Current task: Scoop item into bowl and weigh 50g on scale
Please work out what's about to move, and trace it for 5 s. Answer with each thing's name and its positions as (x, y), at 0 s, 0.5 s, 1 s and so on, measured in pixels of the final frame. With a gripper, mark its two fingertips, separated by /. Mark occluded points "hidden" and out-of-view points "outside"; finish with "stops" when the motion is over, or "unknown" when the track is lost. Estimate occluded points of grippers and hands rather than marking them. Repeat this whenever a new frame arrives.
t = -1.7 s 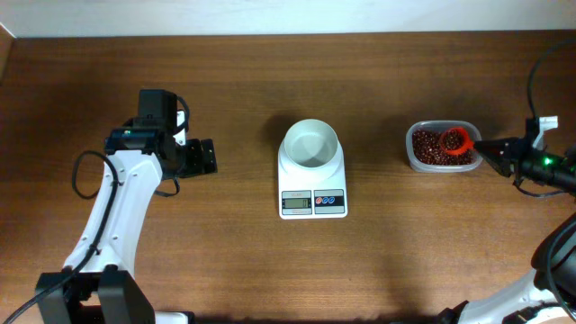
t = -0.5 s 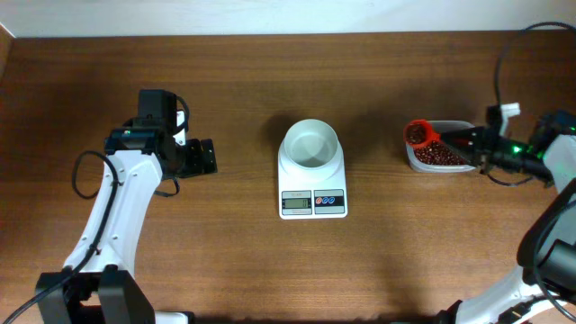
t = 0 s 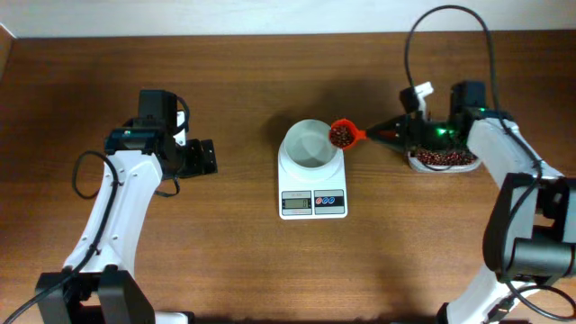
red measuring scoop: (355, 134) (341, 131) (333, 129) (334, 129) hidden hidden (374, 134) (449, 138) (454, 145) stops
robot's right gripper: (371, 133)/(371, 133) (337, 135)/(337, 135) (333, 129)/(334, 129) (333, 128)/(333, 128) (326, 130)/(326, 130) (314, 136)/(315, 136) (361, 117)/(361, 117) (471, 142)/(471, 142) (450, 148)/(451, 148) (451, 146)/(451, 146) (443, 143)/(444, 143)

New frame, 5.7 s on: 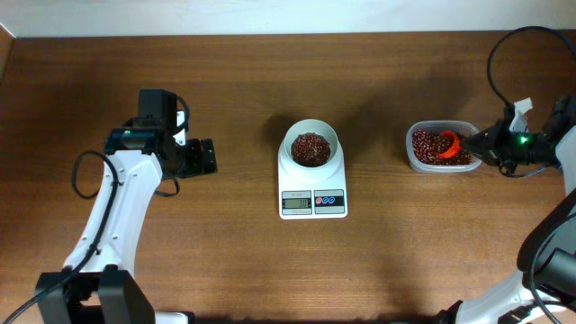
red measuring scoop: (459, 144) (462, 145) (466, 146) (467, 144) (426, 137) (389, 131) (359, 128) (343, 125) (343, 124) (340, 118) (336, 115)
robot's right gripper: (462, 144)/(462, 144) (470, 148)/(470, 149) (476, 145)/(476, 146) (475, 143)/(475, 143) (464, 136)/(464, 137) (372, 135)/(372, 135) (350, 125)/(350, 125) (345, 122)/(345, 122) (345, 121)/(345, 121) (338, 124)/(338, 124) (331, 119)/(331, 119)

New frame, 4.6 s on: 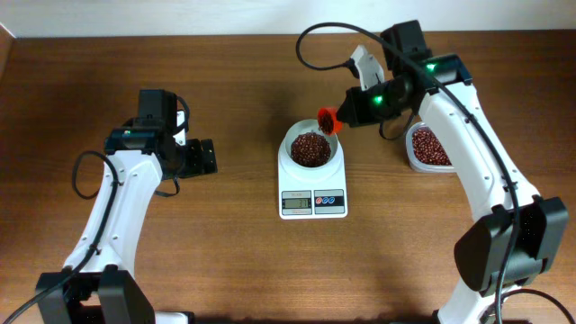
red measuring scoop: (339, 117) (335, 115) (332, 118) (329, 121) (329, 122) (327, 122) (377, 116) (438, 114) (445, 128) (462, 141) (469, 158)
robot's right gripper: (339, 116)/(340, 116) (329, 120)/(329, 120) (327, 119)/(327, 119) (328, 121)/(328, 121) (328, 122)/(328, 122) (328, 122)/(328, 122) (371, 110)/(371, 110) (456, 118)/(456, 118) (450, 137)/(462, 143) (458, 138)/(460, 139) (461, 134)/(505, 147)

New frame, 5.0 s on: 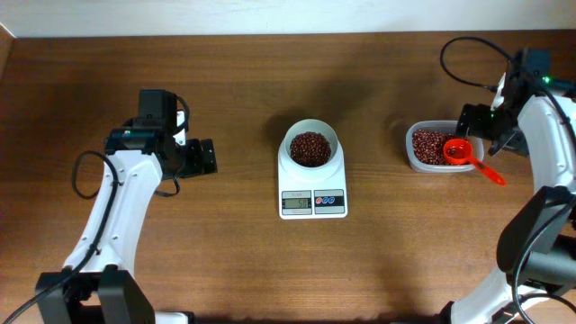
red measuring scoop: (469, 158) (469, 158) (469, 158) (469, 156) (468, 148) stops
robot's left gripper: (168, 172)/(211, 163) (168, 172)/(211, 163) (168, 172)/(211, 162) (168, 172)/(211, 163) (168, 172)/(211, 162) (168, 172)/(211, 162) (168, 172)/(211, 162) (241, 171)/(242, 171) (276, 201)/(308, 224) (271, 203)/(304, 229) (267, 220)/(305, 240)
robot's right gripper: (461, 134)/(505, 147) (471, 150)/(515, 168) (505, 203)/(533, 241) (487, 190)/(511, 226) (501, 159)/(521, 196) (458, 155)/(502, 166) stops

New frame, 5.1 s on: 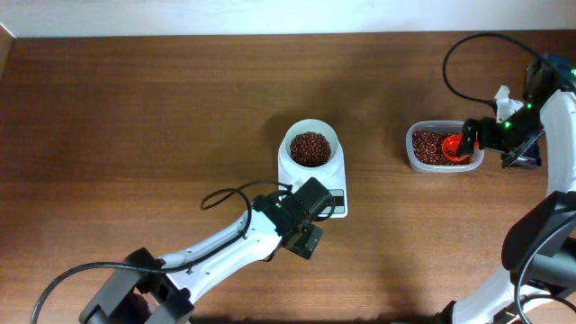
red measuring scoop: (466, 146) (468, 145) (469, 145) (468, 142) (469, 140) (470, 143) hidden hidden (332, 122) (316, 129) (305, 140)
robot's right gripper: (457, 154)/(501, 164) (459, 145)/(502, 155) (498, 141)/(530, 160) (482, 129)/(500, 137) (492, 121)/(500, 128) (487, 122)/(488, 123) (481, 96)/(481, 96) (454, 95)/(454, 95) (353, 88)/(353, 88) (297, 110)/(297, 110) (293, 118)/(293, 118)

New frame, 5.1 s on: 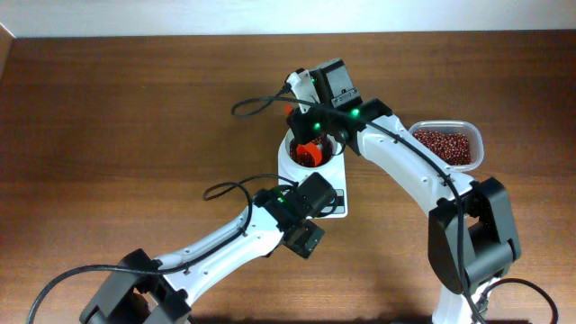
red measuring scoop: (303, 142) (326, 123) (329, 120) (318, 121) (314, 118) (315, 119) (315, 121) hidden (344, 110) (323, 120) (306, 129)
robot's left gripper: (270, 214)/(306, 239) (270, 214)/(306, 239) (274, 210)/(311, 234) (275, 209)/(311, 233) (276, 202)/(314, 226) (273, 197)/(313, 222) stops
robot's right gripper: (291, 120)/(291, 120) (335, 87)/(335, 87) (324, 89)/(324, 89) (304, 94)/(304, 94) (294, 96)/(294, 96) (294, 96)/(294, 96) (287, 103)/(287, 103) (304, 92)/(304, 92) (371, 67)/(371, 67) (295, 96)/(295, 96) (294, 103)/(294, 103)

